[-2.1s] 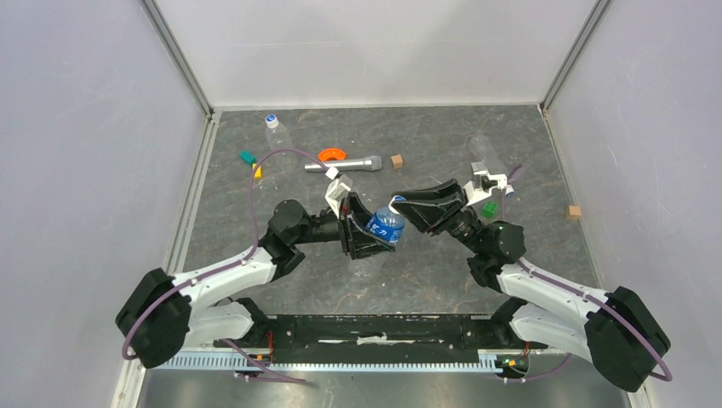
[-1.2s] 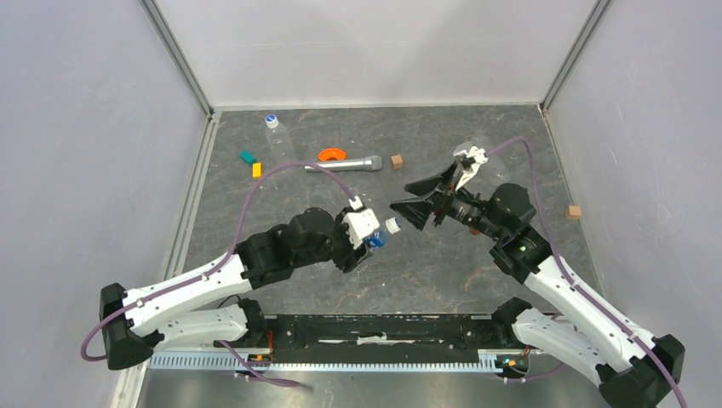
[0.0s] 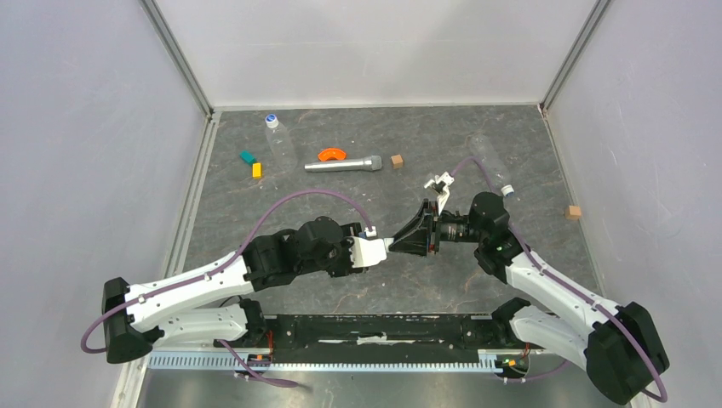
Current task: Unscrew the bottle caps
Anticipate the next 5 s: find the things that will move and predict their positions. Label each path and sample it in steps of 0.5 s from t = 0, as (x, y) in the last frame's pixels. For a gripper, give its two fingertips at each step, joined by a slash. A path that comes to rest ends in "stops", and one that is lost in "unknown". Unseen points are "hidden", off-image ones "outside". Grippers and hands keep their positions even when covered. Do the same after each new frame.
clear bottle with blue label: (363, 250) (365, 257) (367, 264) (369, 270) (370, 270) (365, 265) (360, 254) (358, 250) stops
white and blue bottle cap: (389, 243) (391, 252) (392, 260) (394, 268) (396, 267) (389, 259) (382, 245) (380, 239) stops
robot's left gripper: (355, 237)/(359, 259) (356, 249)/(358, 271) (360, 257)/(361, 279) (363, 261)/(363, 283) (363, 262)/(363, 284) (355, 256)/(358, 277) (348, 244)/(356, 264) stops
robot's right gripper: (389, 246)/(390, 241) (389, 259)/(389, 250) (392, 268)/(391, 257) (395, 274)/(394, 264) (395, 275)/(395, 265) (399, 282)/(401, 248) (393, 248)/(410, 219) (387, 231)/(405, 221) (378, 238)/(385, 235) (377, 243)/(380, 241) (380, 238)/(384, 234)

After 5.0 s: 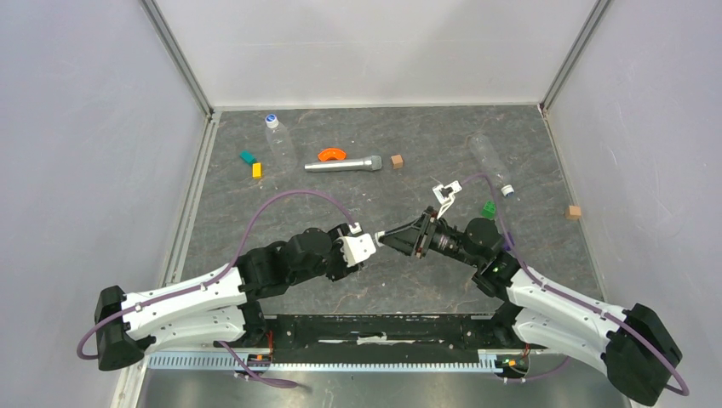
white and blue bottle cap: (379, 238) (379, 239) (384, 254) (385, 248) (382, 242) (380, 239) (380, 240) (381, 242) stops
robot's left gripper: (350, 239)/(358, 259) (349, 240)/(358, 260) (355, 256)/(360, 277) (355, 248)/(361, 269) (352, 241)/(360, 261) (351, 240)/(359, 260) (351, 241)/(360, 260) stops
robot's right gripper: (380, 237)/(384, 234) (380, 238)/(382, 234) (383, 258)/(383, 248) (393, 263)/(402, 234) (390, 241)/(402, 229) (390, 237)/(400, 227) (381, 244)/(386, 238) (381, 243)/(383, 240) (386, 255)/(387, 247) (387, 265)/(392, 244) (386, 242)/(395, 231)

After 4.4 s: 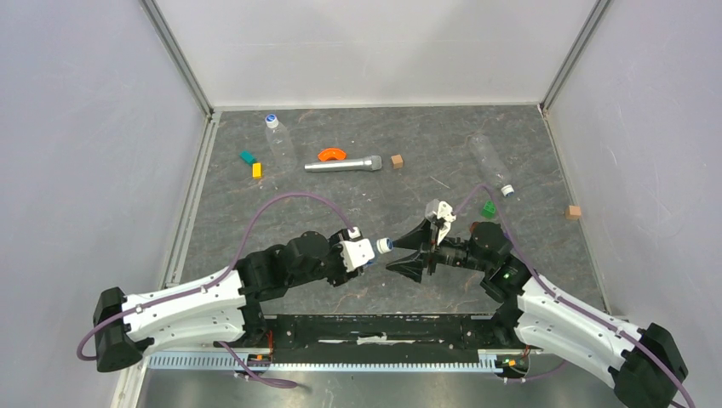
robot's right gripper: (386, 264)/(391, 244) (387, 243)/(396, 231) (382, 241)/(385, 238) (382, 250)/(384, 244) (381, 256)/(387, 234) (389, 251)/(397, 235) (390, 243)/(400, 231) (387, 241)/(396, 233) (381, 244)/(383, 242) (383, 252)/(384, 246) (383, 264)/(385, 247)

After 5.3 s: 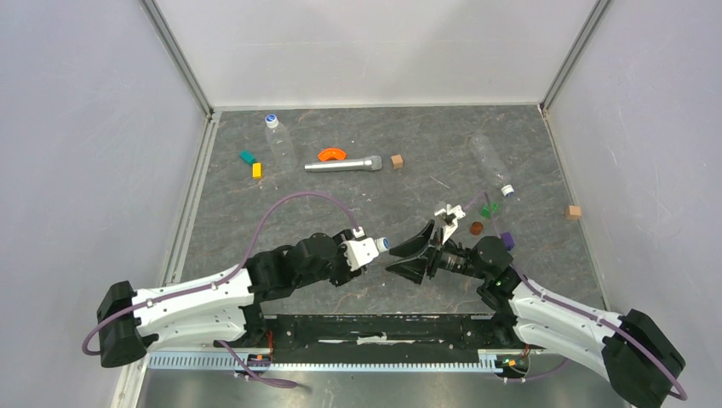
white and blue bottle cap: (382, 243) (382, 243) (381, 242) (381, 242) (380, 242) (382, 243) (381, 242) (381, 245) (385, 256) (388, 258) (388, 250)
robot's right gripper: (386, 265)/(389, 250) (378, 244)/(386, 235) (376, 248)/(383, 240) (376, 249)/(383, 243) (378, 253)/(384, 246) (381, 254)/(386, 241) (376, 246)/(383, 237) (379, 245)/(380, 241) (383, 260)/(383, 250) (392, 283)/(394, 253) (387, 252)/(395, 236)

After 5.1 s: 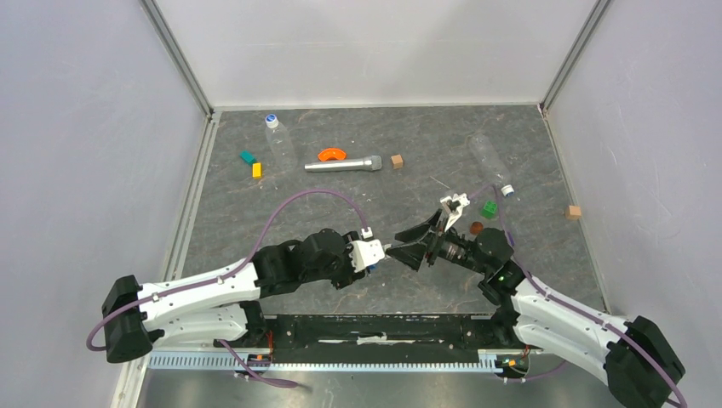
clear bottle with blue label: (365, 259) (365, 260) (365, 262) (363, 265) (361, 257) (353, 242) (341, 232) (336, 231) (333, 230) (332, 231) (340, 235)
white and blue bottle cap: (388, 249) (389, 251) (389, 254) (389, 258) (400, 249) (407, 233) hidden hidden hidden hidden (379, 192)
robot's left gripper: (355, 252)/(362, 271) (355, 251)/(362, 270) (357, 253)/(363, 274) (355, 256)/(361, 276) (355, 252)/(361, 272) (341, 234)/(353, 252) (332, 227)/(346, 244) (325, 227)/(340, 243) (324, 228)/(339, 244) (323, 228)/(338, 244) (330, 230)/(344, 246)
robot's right gripper: (387, 249)/(395, 235) (386, 247)/(387, 244) (388, 258)/(389, 249) (388, 261)/(387, 252) (394, 260)/(395, 251) (418, 207)/(425, 201) (401, 200)/(407, 197) (388, 196)/(394, 194) (377, 189)/(387, 186) (375, 194)/(389, 191) (386, 200)/(398, 190)

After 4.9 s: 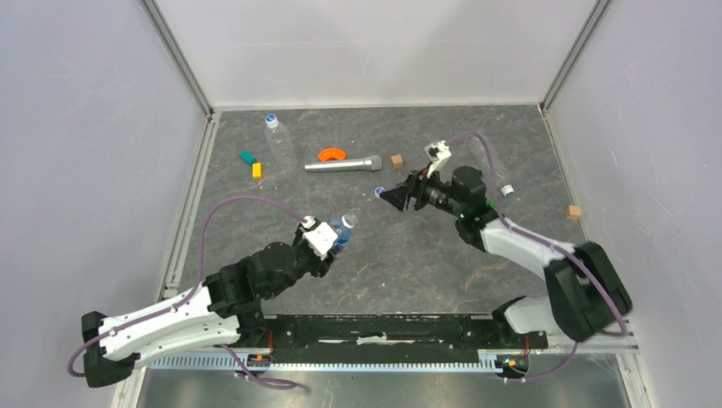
clear bottle with blue label: (337, 233) (351, 243) (362, 250) (364, 246) (366, 242) (374, 227) (393, 190) (397, 171) (397, 168) stops
robot's left gripper: (327, 230)/(342, 246) (344, 234)/(357, 250) (356, 244)/(367, 262) (356, 243)/(366, 261) (353, 243)/(366, 262) (336, 225)/(361, 250) (325, 226)/(352, 247) stops
robot's right gripper: (382, 193)/(396, 186) (384, 232)/(387, 213) (375, 238)/(377, 227) (372, 237)/(374, 232) (371, 236)/(373, 230) (384, 209)/(391, 203) (397, 167)/(407, 163) (398, 156)/(407, 152) (393, 153)/(402, 149) (389, 156)/(405, 148) (388, 156)/(410, 145)

